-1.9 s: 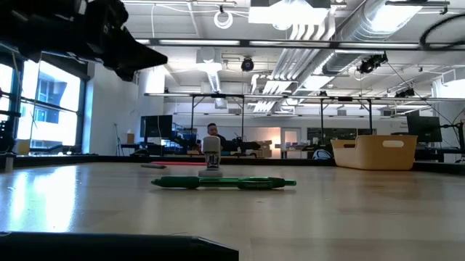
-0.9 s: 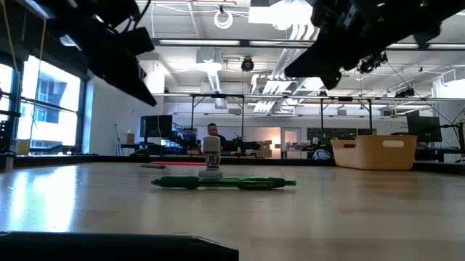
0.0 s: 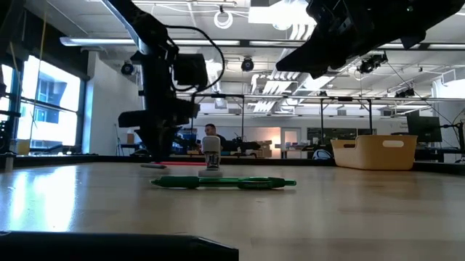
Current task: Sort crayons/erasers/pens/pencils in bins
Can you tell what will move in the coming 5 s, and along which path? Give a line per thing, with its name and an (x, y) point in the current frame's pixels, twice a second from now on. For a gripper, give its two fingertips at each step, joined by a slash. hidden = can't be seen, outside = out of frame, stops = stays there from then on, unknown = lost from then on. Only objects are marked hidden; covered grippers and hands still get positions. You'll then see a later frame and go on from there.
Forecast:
gray pen: (153, 166) (152, 167) (136, 164) (128, 158) (134, 154) (148, 162) (162, 170) (164, 172) (164, 173) (156, 167) (150, 162)
robot's left gripper: (167, 159)/(159, 162) (159, 171)/(156, 172) (157, 169)/(157, 169) (145, 151)/(145, 151) (146, 120)/(146, 120) (150, 112)/(150, 112) (146, 117)/(146, 116) (151, 145)/(148, 142) (156, 176)/(152, 176) (147, 183)/(147, 184) (125, 142)/(125, 142)

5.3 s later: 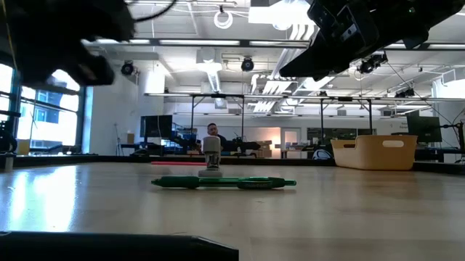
robot's left gripper: (40, 91)/(40, 91) outside outside outside outside (125, 39)/(125, 39) (148, 56)/(148, 56) (148, 77)/(148, 77) (148, 83)/(148, 83) (147, 88)/(147, 88) (146, 91)/(146, 91)
robot's right gripper: (280, 75)/(280, 75) (282, 78)/(282, 78) (282, 75)/(282, 75) (282, 73)/(282, 73) (277, 62)/(277, 62) (270, 44)/(270, 44) (251, 90)/(252, 94) (234, 154)/(239, 157) (232, 189)/(235, 188) (264, 155)/(264, 156) outside

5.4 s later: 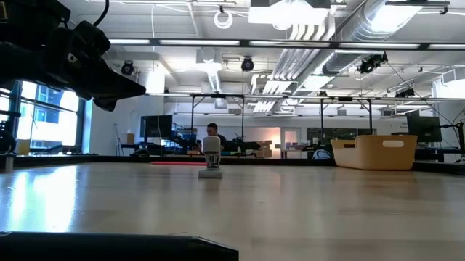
robot's left gripper: (146, 91)/(146, 91) (146, 91)/(146, 91) (171, 92)/(171, 92) (186, 121)/(186, 121) (195, 132)/(195, 132) (193, 140)/(193, 140) (191, 152)/(190, 152) (191, 154)/(190, 155) (189, 164)/(188, 165) (187, 166)/(187, 166) (191, 161)/(191, 161)
robot's right gripper: outside outside outside outside (300, 41)/(300, 41) (277, 47)/(277, 47) (277, 47)/(277, 47) (277, 46)/(277, 46) (277, 46)/(277, 46) (278, 49)/(278, 49) (259, 101)/(259, 101)

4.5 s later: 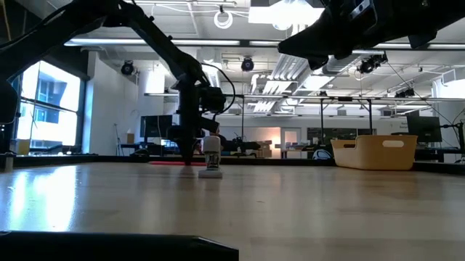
red pencil: (179, 163) (180, 163) (184, 164) (187, 166) (187, 166) (194, 166) (204, 159) (239, 134) (302, 116) (374, 130) hidden
robot's left gripper: (187, 166)/(187, 166) (191, 161)/(191, 161) (198, 161)/(198, 161) (203, 159)/(203, 159) (187, 151)/(187, 151) (184, 140)/(184, 140) (186, 89)/(186, 89) (164, 93)/(164, 93) stops
robot's right gripper: (278, 49)/(278, 49) (259, 101)/(259, 101) (235, 144)/(238, 147) (224, 166)/(231, 167) (213, 169)/(219, 169) (220, 179)/(220, 179) (226, 167)/(227, 168) (242, 133)/(242, 133) (335, 96)/(336, 96) (388, 122)/(389, 122) (384, 139)/(385, 139)

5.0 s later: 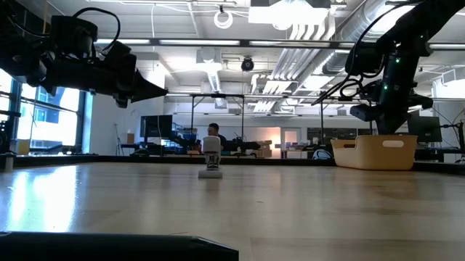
black pen: (109, 248) (109, 248) (109, 248) (109, 248) (109, 248) (109, 248) (109, 248) (111, 225) (107, 212) (96, 230) (94, 234)
robot's left gripper: (166, 92)/(166, 92) (170, 89)/(170, 89) (172, 88)/(172, 88) (120, 65)/(120, 65) (34, 61)/(27, 57) outside outside outside outside outside outside
robot's right gripper: (384, 139)/(385, 139) (383, 141)/(387, 140) (368, 121)/(368, 121) (323, 82)/(323, 82) (319, 75)/(319, 75) (296, 102)/(296, 102) (283, 112)/(283, 112) (283, 89)/(283, 89) (287, 88)/(287, 88) (291, 81)/(291, 81) (274, 28)/(272, 43)

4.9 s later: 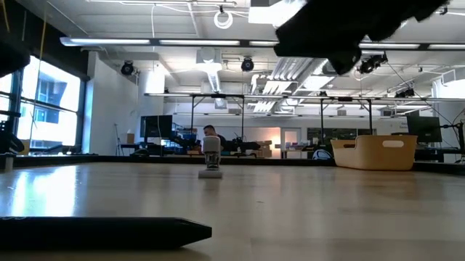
black pen: (94, 233) (94, 235) (95, 238) (104, 210) (110, 192) (113, 186) (116, 170) (118, 153) (154, 127) (269, 93) (413, 93)
robot's left gripper: outside outside outside outside outside outside outside outside outside (3, 37)/outside (84, 50)/(84, 50)
robot's right gripper: (279, 42)/(278, 53) (269, 17)/(268, 35) (269, 16)/(268, 34) (275, 11)/(271, 32) (299, 36)/(282, 84) (151, 222)/(186, 207) (152, 234)/(167, 226) (160, 232)/(163, 229) (197, 144)/(199, 145) (322, 78)/(322, 79) outside

